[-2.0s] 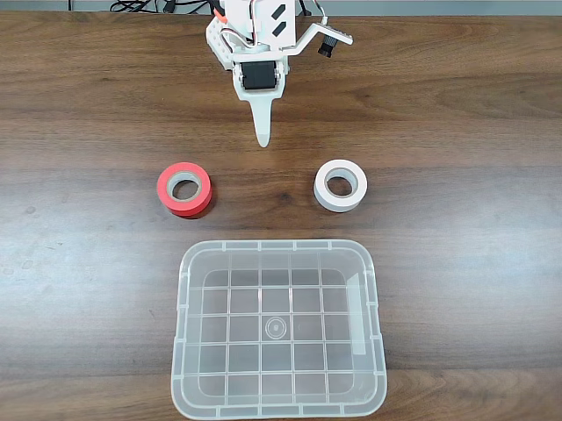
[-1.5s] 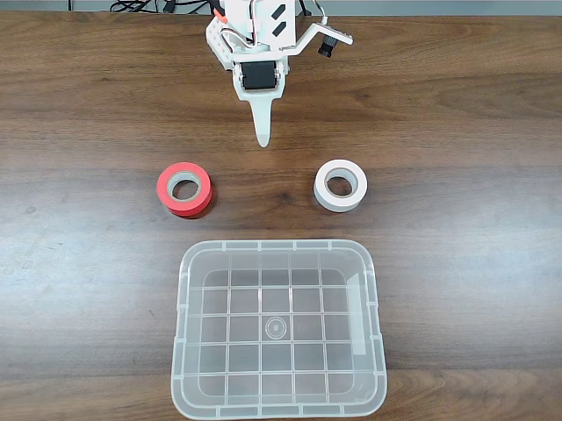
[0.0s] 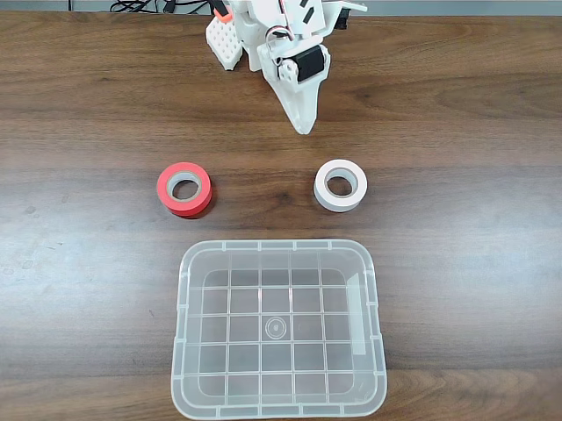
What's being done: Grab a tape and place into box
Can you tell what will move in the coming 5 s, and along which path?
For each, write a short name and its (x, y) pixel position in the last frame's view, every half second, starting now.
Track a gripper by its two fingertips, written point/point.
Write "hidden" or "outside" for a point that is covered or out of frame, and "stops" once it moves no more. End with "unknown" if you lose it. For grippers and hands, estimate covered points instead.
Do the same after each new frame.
white tape roll: (340, 185) (340, 185) (340, 185) (340, 185) (335, 184) (335, 178) (340, 163) (322, 202) (292, 292) (285, 327) (264, 338)
gripper: (303, 136)/(303, 136) (311, 134)/(311, 135) (322, 165)/(323, 165) (314, 165)/(328, 178) (315, 174)/(323, 181) (315, 174)/(319, 177) (328, 150)/(333, 153) (300, 175)/(305, 178) (281, 288)/(284, 293) (276, 301)/(279, 307) (271, 306)/(280, 325)

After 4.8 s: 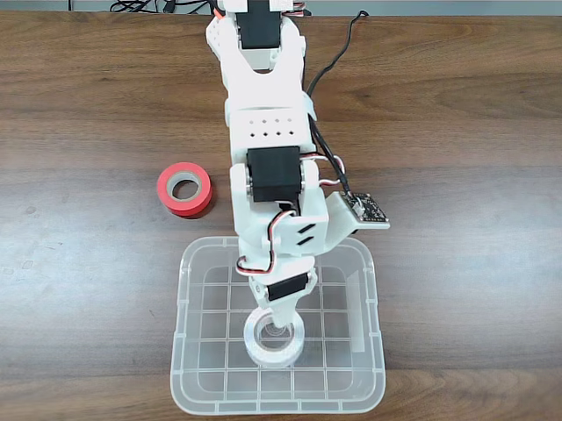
white tape roll: (274, 337) (249, 339) stops
gripper: (271, 302)/(276, 315) (265, 311)/(274, 331) (264, 235)/(264, 235) (274, 97)/(274, 97) (274, 66)/(274, 66) (272, 134)/(273, 135) (256, 144)/(256, 144) stops

